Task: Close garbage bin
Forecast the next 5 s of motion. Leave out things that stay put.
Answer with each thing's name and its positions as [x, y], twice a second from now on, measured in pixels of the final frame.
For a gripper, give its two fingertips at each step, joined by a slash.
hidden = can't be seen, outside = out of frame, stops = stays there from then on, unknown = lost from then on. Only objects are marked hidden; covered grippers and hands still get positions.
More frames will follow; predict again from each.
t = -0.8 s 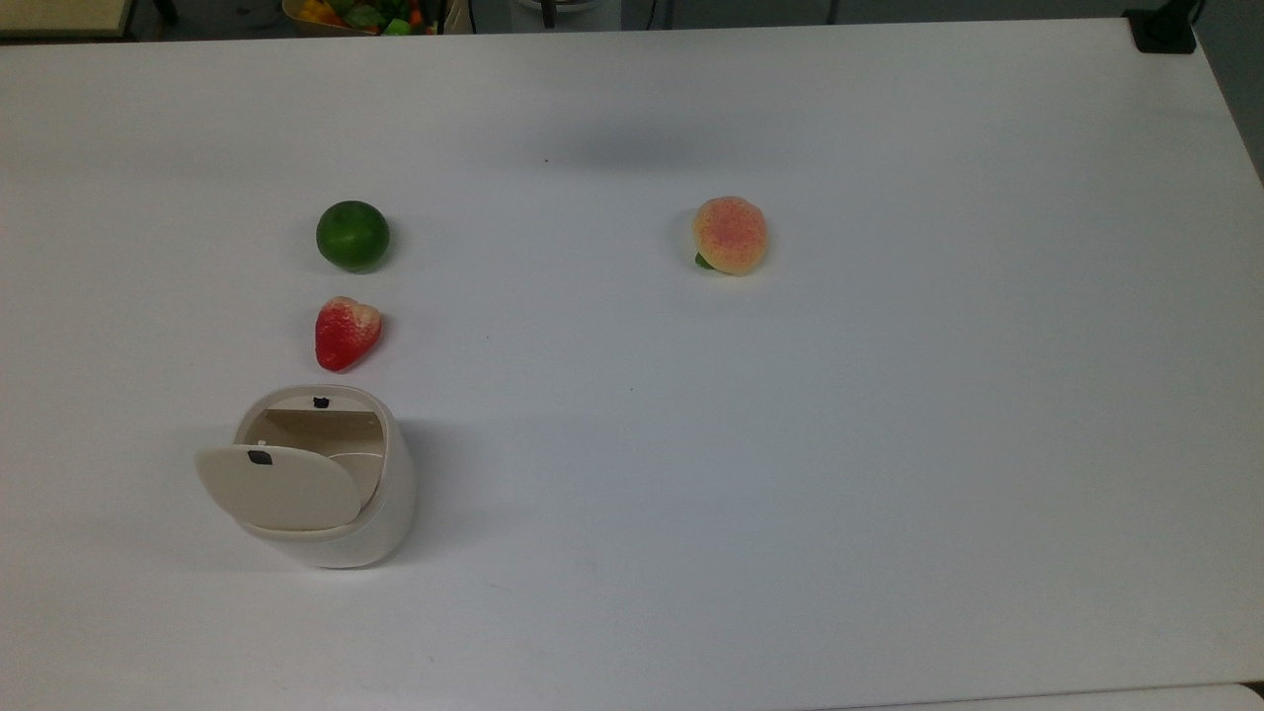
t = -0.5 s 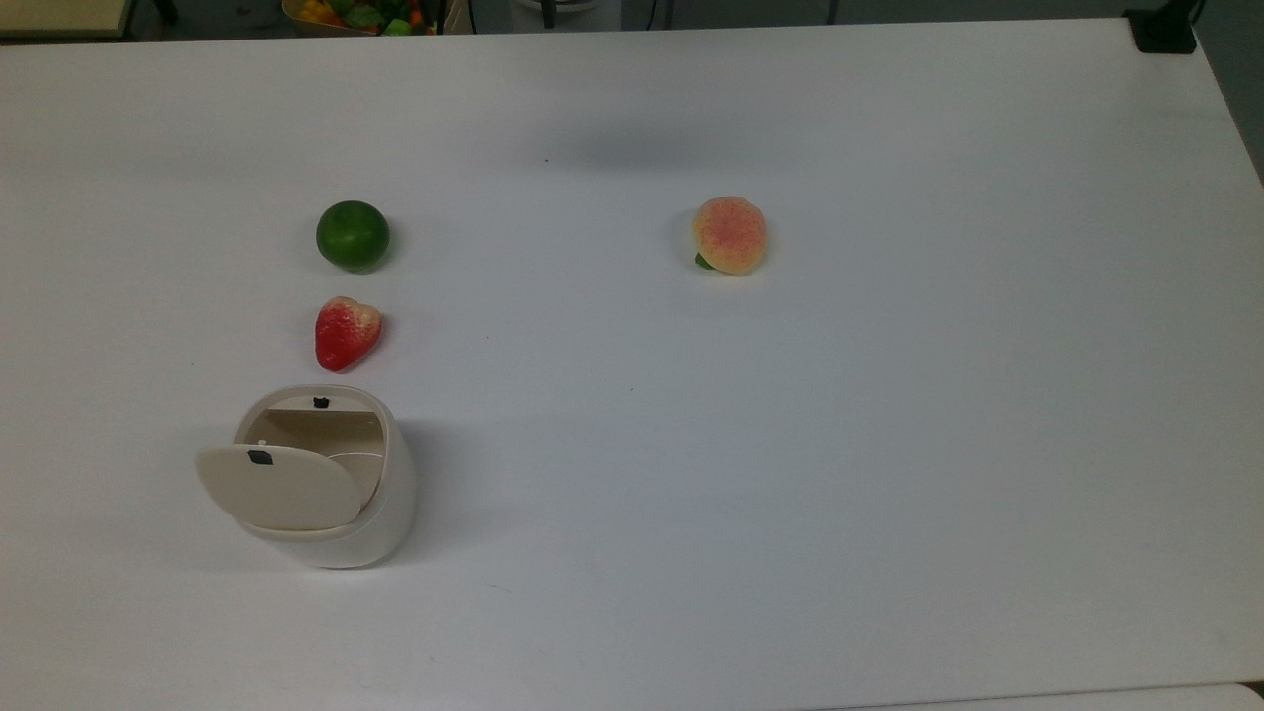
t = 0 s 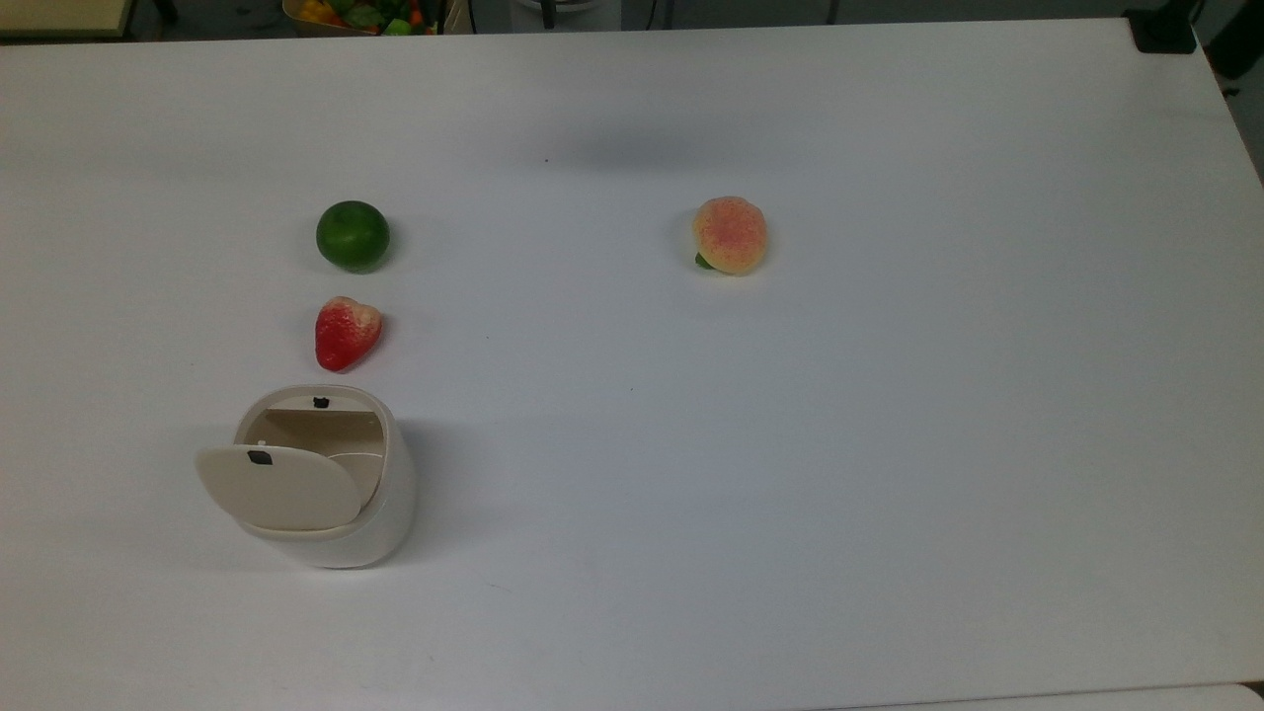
gripper: [434, 28]/[542, 28] [467, 44]/[514, 44] [492, 73]/[493, 73] [403, 137]/[404, 137] [328, 229]/[329, 229] [248, 333]/[249, 333] [204, 428]/[205, 428] [217, 459]/[218, 460] [215, 455]/[216, 455] [233, 453]/[234, 454] [271, 428]/[272, 428]

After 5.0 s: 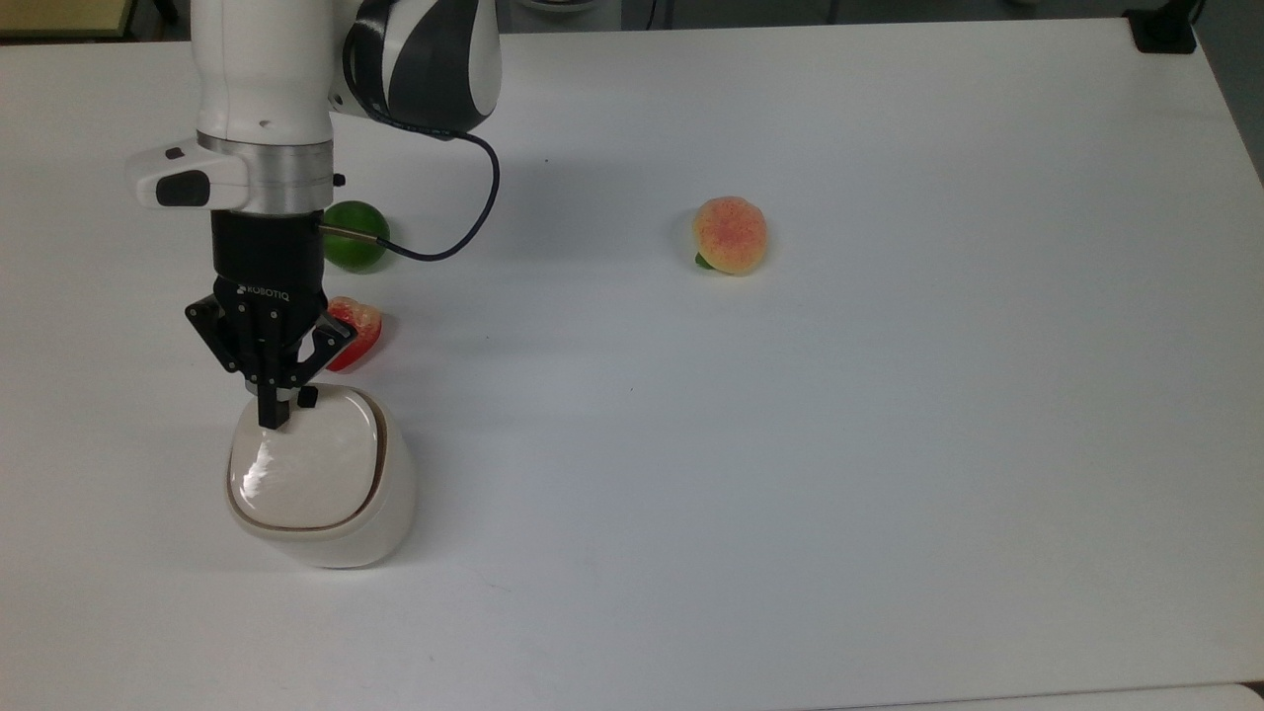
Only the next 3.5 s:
gripper: [273, 428]/[274, 428] [296, 430]/[297, 430] [311, 432]/[312, 432] [312, 431]/[313, 431] [309, 427]/[310, 427] [315, 345]/[319, 345] [337, 140]/[418, 147] outside

